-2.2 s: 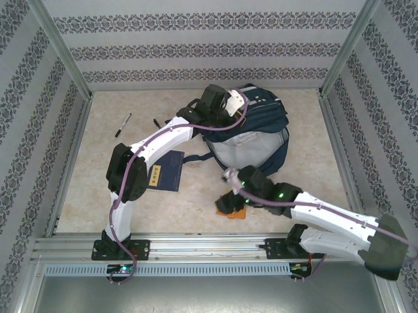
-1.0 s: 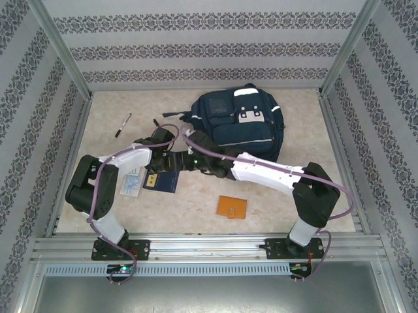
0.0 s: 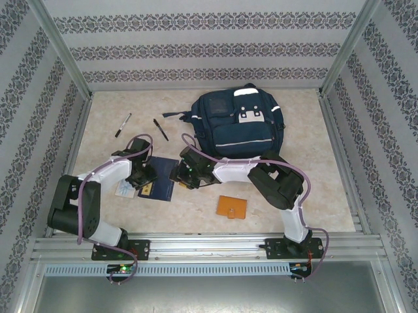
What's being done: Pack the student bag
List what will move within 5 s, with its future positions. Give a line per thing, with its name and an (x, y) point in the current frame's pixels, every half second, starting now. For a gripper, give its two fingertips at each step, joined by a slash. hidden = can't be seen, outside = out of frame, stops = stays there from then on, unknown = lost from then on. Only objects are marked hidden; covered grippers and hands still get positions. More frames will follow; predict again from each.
blue book with yellow label: (159, 178) (160, 176) (164, 173) (183, 179) (201, 189) (209, 193) (218, 161) (226, 135) (231, 119) (230, 116) (220, 128)
left gripper: (148, 185)/(154, 179) (146, 185)/(154, 177) (150, 184)/(158, 176) (164, 174)/(162, 161) (182, 178)/(176, 160) (197, 191)/(192, 180) (204, 163)/(200, 158) (211, 139)/(207, 139) (215, 126)/(213, 129) (202, 132)/(200, 130) (191, 141)/(187, 137)
right gripper: (179, 185)/(172, 177) (178, 183)/(168, 174) (170, 182)/(166, 178) (192, 185)/(190, 181) (216, 192)/(215, 188) (224, 194)/(223, 189) (237, 171)/(248, 162) (236, 147)/(248, 142) (227, 128)/(231, 131) (230, 127)/(233, 129) (222, 140)/(225, 141)

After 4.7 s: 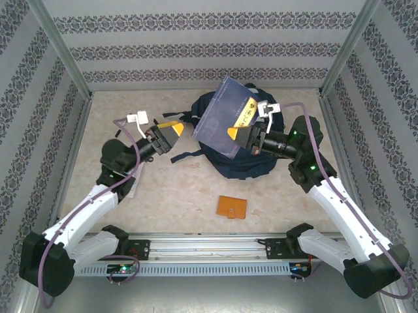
navy backpack: (239, 130) (239, 130) (239, 130) (239, 130) (239, 130) (239, 130) (239, 130) (238, 129) (241, 138) (241, 142) (242, 145)
blue book with yellow label: (227, 117) (213, 136) (204, 137) (204, 134) (236, 140) (278, 148) (295, 156) (262, 166) (246, 162) (248, 179) hidden
left gripper: (184, 126)/(179, 122) (198, 154)/(195, 151) (198, 160)/(195, 157) (199, 158)/(196, 155) (213, 160)/(212, 157) (231, 164)/(232, 161) (242, 163)/(244, 159) (238, 150)/(241, 147) (238, 134)/(240, 131) (238, 129)/(240, 127) (241, 128)/(244, 125)
right gripper: (228, 131)/(231, 133) (217, 149)/(220, 147) (225, 151)/(227, 141) (223, 145)/(229, 134) (247, 148)/(253, 140) (285, 154)/(288, 149) (300, 161)/(302, 158) (271, 168)/(273, 165) (255, 162)/(258, 164) (257, 177)/(259, 180) (259, 171)/(262, 172)

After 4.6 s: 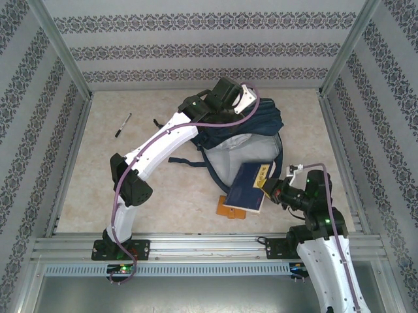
navy backpack: (241, 142) (242, 146) (244, 150) (242, 149) (236, 145) (232, 139) (232, 135) (232, 135) (232, 135) (228, 132) (224, 133)
left gripper: (238, 129)/(240, 127) (242, 127)/(245, 125) (247, 126)/(250, 123) (247, 124)/(249, 121) (241, 121)/(244, 119) (237, 129)/(240, 127) (227, 140)/(229, 137) (202, 136)/(203, 131) (195, 140)/(197, 137) (193, 151)/(195, 149) (202, 157)/(204, 155)
right gripper: (259, 184)/(261, 186) (259, 167)/(262, 167) (260, 150)/(263, 148) (255, 148)/(259, 144) (258, 139)/(263, 135) (264, 144)/(268, 141) (257, 158)/(259, 153) (226, 168)/(227, 162) (223, 171)/(223, 166) (243, 159)/(243, 155) (234, 160)/(234, 155)

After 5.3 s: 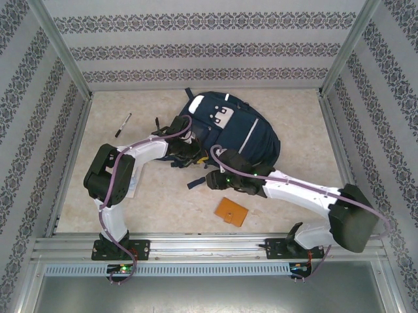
navy backpack: (229, 132) (234, 136) (235, 136) (235, 136) (234, 136) (233, 134) (236, 138) stops
left gripper: (206, 160)/(208, 158) (208, 158)/(209, 155) (209, 159)/(210, 156) (208, 160)/(210, 156) (212, 166)/(216, 159) (199, 165)/(203, 160) (207, 166)/(209, 162) (206, 167)/(209, 163) (206, 167)/(208, 163) (208, 166)/(211, 161) (209, 165)/(213, 160)
right gripper: (206, 183)/(207, 176) (197, 166)/(201, 161) (196, 165)/(201, 160) (211, 164)/(214, 160) (231, 172)/(233, 169) (229, 175)/(230, 171) (214, 172)/(216, 168) (200, 163)/(205, 158) (196, 159)/(201, 154) (206, 163)/(209, 158) (213, 165)/(216, 161)

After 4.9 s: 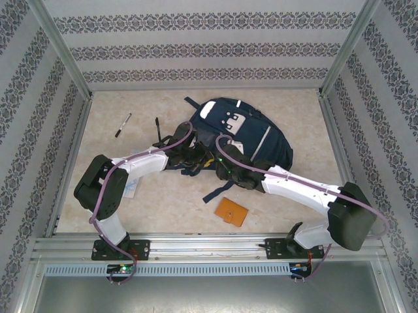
right gripper: (216, 166)/(218, 162) (202, 160)/(206, 155) (193, 157)/(199, 152) (201, 160)/(206, 155) (220, 166)/(223, 162) (228, 168)/(230, 165) (206, 160)/(210, 156) (197, 162)/(212, 154) (214, 168)/(224, 162) (230, 175)/(236, 170) (246, 181)/(248, 177)

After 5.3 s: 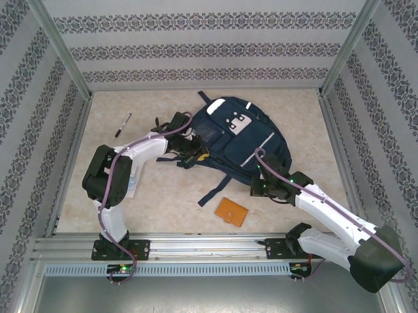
left gripper: (205, 158)/(208, 155) (184, 142)/(197, 134) (182, 173)/(196, 163) (193, 172)/(202, 163) (197, 177)/(205, 168) (199, 182)/(206, 173) (205, 181)/(210, 173) (206, 181)/(210, 173) stops
right gripper: (251, 190)/(252, 186) (219, 181)/(219, 176) (206, 180)/(206, 175) (204, 180)/(204, 174) (203, 182)/(202, 176) (202, 182)/(202, 177) (196, 176)/(198, 170) (191, 174)/(195, 167) (194, 171)/(199, 165) (204, 169)/(207, 164) (208, 169)/(211, 164)

